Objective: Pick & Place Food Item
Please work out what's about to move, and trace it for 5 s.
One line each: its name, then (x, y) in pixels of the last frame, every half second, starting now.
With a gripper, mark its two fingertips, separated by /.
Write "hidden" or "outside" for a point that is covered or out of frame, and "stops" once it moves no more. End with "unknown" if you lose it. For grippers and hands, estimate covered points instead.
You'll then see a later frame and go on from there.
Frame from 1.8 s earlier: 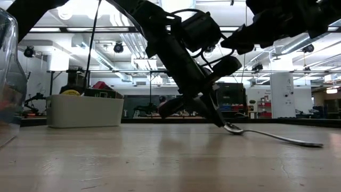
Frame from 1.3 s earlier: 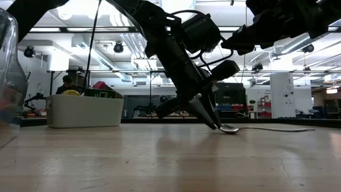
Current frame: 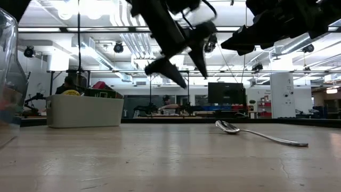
robot's left gripper: (190, 90)/(209, 80) (146, 28)/(160, 19) (104, 22)/(114, 10) (81, 55)/(91, 42) (98, 36)/(93, 19) (95, 38)/(90, 21) (95, 39)/(90, 22) (90, 51)/(85, 36) (83, 63)/(78, 51) stops
robot's right gripper: (228, 42)/(222, 46) (229, 43)/(222, 47) (229, 43)/(222, 47) (229, 43)/(222, 47) (229, 43)/(222, 47) (229, 43)/(222, 47) (229, 43)/(222, 47) (228, 40)/(223, 48) (224, 41)/(223, 53) (233, 82)/(235, 90) (226, 105)/(229, 109)

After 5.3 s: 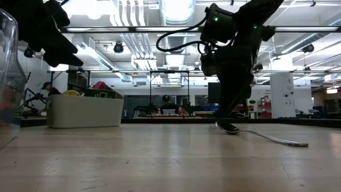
metal spoon: (259, 134) (259, 134) (259, 134) (260, 134) (269, 132) (277, 131) (279, 120) (271, 66) (258, 10) hidden hidden
robot's right gripper: (223, 112)/(225, 116) (218, 111)/(221, 115) (224, 119)/(225, 124) (224, 128)/(223, 131) (223, 128)/(223, 128) (223, 127)/(223, 128) (223, 122)/(223, 122) (214, 69)/(214, 70) (238, 7)/(238, 8) outside outside

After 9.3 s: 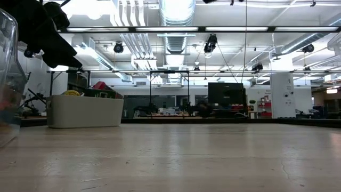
robot's left gripper: (82, 65)/(76, 54) (82, 65)/(76, 54) (82, 65)/(76, 54) (82, 65)/(76, 54) (82, 65)/(76, 54) (81, 66)/(76, 55) (81, 66)/(76, 55) (80, 66)/(74, 55) (75, 75)/(69, 66) (96, 62)/(89, 53) (90, 47)/(78, 37)
robot's right gripper: (208, 3)/(208, 3) (187, 7)/(187, 7) (215, 23)/(215, 23) (253, 25)/(253, 26) (269, 36)/(269, 36) (273, 38)/(273, 38) (275, 41)/(274, 41) (274, 43)/(274, 43) (274, 44)/(273, 44) (273, 46)/(273, 46) (273, 47)/(273, 47)

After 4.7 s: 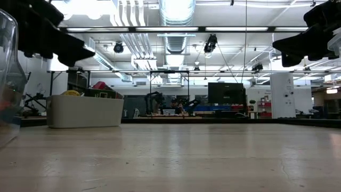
robot's left gripper: (95, 56)/(86, 47) (88, 44)/(75, 34) (87, 47)/(75, 37) (89, 54)/(76, 46) stops

